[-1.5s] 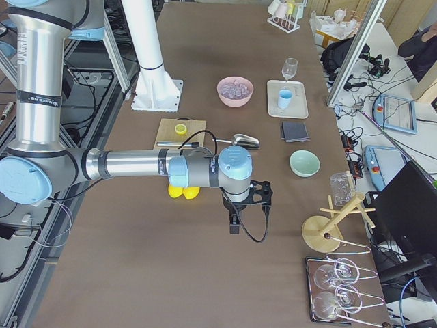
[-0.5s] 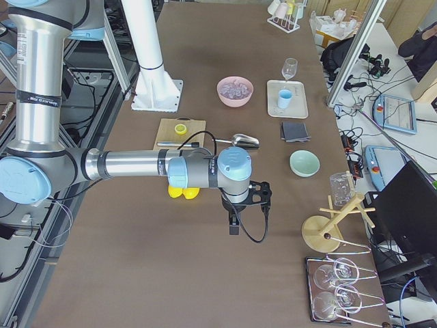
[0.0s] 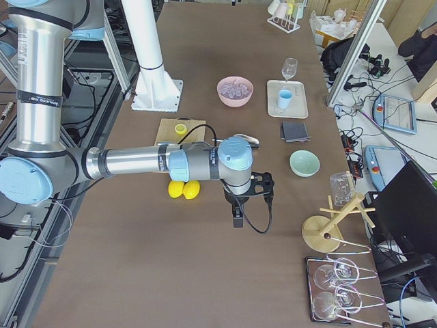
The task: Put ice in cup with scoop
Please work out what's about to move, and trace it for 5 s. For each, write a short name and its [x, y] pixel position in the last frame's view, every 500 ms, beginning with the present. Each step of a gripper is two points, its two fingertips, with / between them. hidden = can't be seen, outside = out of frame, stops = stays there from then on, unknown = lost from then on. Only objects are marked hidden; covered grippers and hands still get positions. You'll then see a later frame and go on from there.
robot's left gripper: [239, 3]/[233, 7] [237, 20]/[228, 21] [234, 33]/[223, 33] [232, 41]/[220, 39] [229, 45]/[216, 43] [227, 51]/[214, 50] [228, 58]/[214, 58] [228, 64]/[214, 63] [226, 70]/[212, 71] stops
robot's right gripper: [238, 200]/[238, 224] [239, 182]/[241, 204] [235, 161]/[235, 181] [229, 140]/[227, 157] [220, 131]/[220, 145] [218, 135]/[218, 149] [217, 137]/[218, 150] [218, 136]/[218, 149] [218, 137]/[218, 149] [218, 138]/[218, 148] [217, 142]/[217, 145]

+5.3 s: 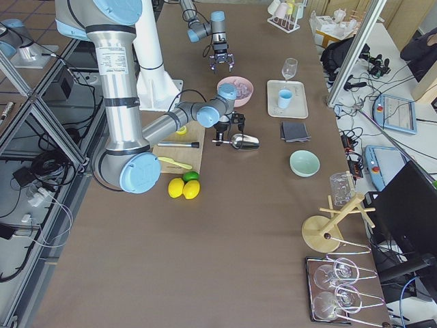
metal scoop: [241, 142] [250, 135] [259, 128] [259, 124] [250, 123] [242, 122] [234, 110] [226, 96] [221, 87] stops
robot's left gripper: [229, 73]/[215, 75] [232, 77]/[218, 79] [232, 77]/[218, 79] [233, 78]/[219, 80] [236, 79]/[222, 81] stops
robot's right gripper: [217, 142]/[217, 145] [218, 137]/[218, 140] [231, 131]/[232, 134] [239, 133]/[241, 136] [231, 137]/[234, 139] [223, 132]/[227, 135] [218, 104]/[222, 106] [211, 94]/[214, 96] [210, 87]/[213, 89] [213, 85]/[217, 87] [210, 87]/[214, 89]

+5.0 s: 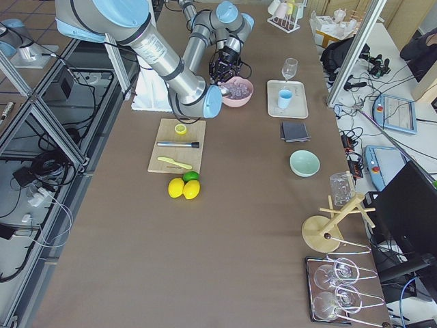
metal scoop: [223, 89] [223, 89] [224, 90] [225, 90] [227, 91] [228, 91] [230, 90] stops
robot's right gripper: [210, 87]/[214, 89] [210, 87]/[214, 89] [211, 89]/[214, 91] [213, 90]/[216, 92] [214, 93]/[217, 94] [216, 95]/[219, 97] [218, 100]/[221, 102] [219, 102]/[223, 103] stops

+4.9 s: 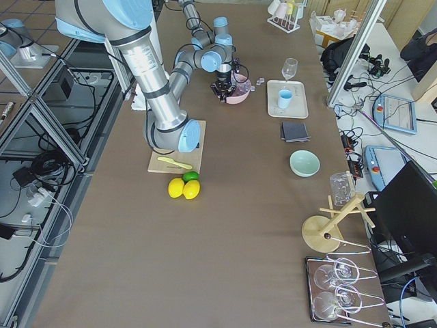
metal scoop: [234, 90] [233, 89] [233, 87] [234, 85] [238, 84] [243, 86] [249, 88] [255, 89] [261, 91] [267, 92] [273, 93]
robot's left gripper: [236, 79]/[222, 81] [236, 78]/[223, 81] [237, 77]/[224, 80] [238, 76]/[225, 78] [238, 74]/[224, 76] [237, 72]/[223, 74] [235, 66]/[222, 69] [235, 58]/[221, 61] [236, 43]/[224, 47] [237, 29]/[226, 33] [238, 19]/[230, 24]
robot's right gripper: [221, 102]/[225, 102] [219, 102]/[223, 103] [216, 98]/[220, 98] [220, 94]/[224, 94] [223, 93]/[227, 94] [225, 97]/[229, 98] [231, 99]/[235, 101] [234, 99]/[237, 101] [239, 96]/[241, 99] [246, 96]/[248, 99] [250, 93]/[252, 96]

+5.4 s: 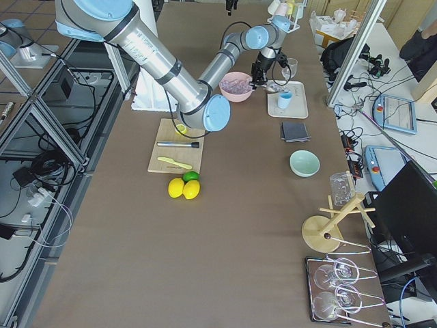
metal scoop: [273, 87] [272, 86] [272, 84] [271, 83] [270, 81] [271, 80] [271, 80] [270, 81] [263, 90] [257, 99] [251, 113]
robot's left gripper: [234, 11]/[229, 16] [230, 3]/[229, 8] [230, 0]/[229, 6] [231, 0]/[230, 6] [231, 2]/[231, 6] [231, 2]/[231, 6] [233, 0]/[233, 5] stops
robot's right gripper: [252, 87]/[253, 89] [251, 85]/[253, 88] [250, 83]/[252, 86] [250, 79]/[251, 82] [249, 77]/[251, 79] [250, 75]/[251, 78] [252, 74]/[253, 77] [252, 75]/[253, 77] [251, 76]/[252, 79] [237, 92]/[238, 95] [223, 109]/[223, 113]

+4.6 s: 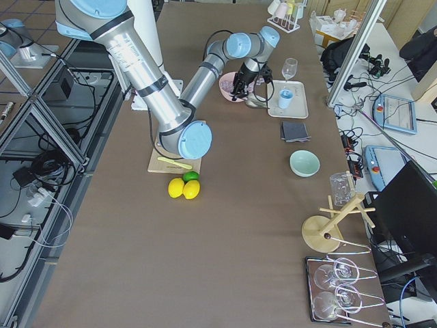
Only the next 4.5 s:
metal scoop: [255, 102] [250, 118] [245, 132] [245, 138] [246, 144] [243, 146] [239, 146] stops
robot's right gripper: [232, 97]/[233, 100] [221, 113]/[221, 116] [220, 130]/[220, 133] [218, 143]/[219, 146] [219, 143]/[219, 147] [217, 144]/[217, 148] [215, 145]/[215, 149] [214, 145]/[214, 149] [213, 145]/[213, 149] [212, 139]/[211, 151]

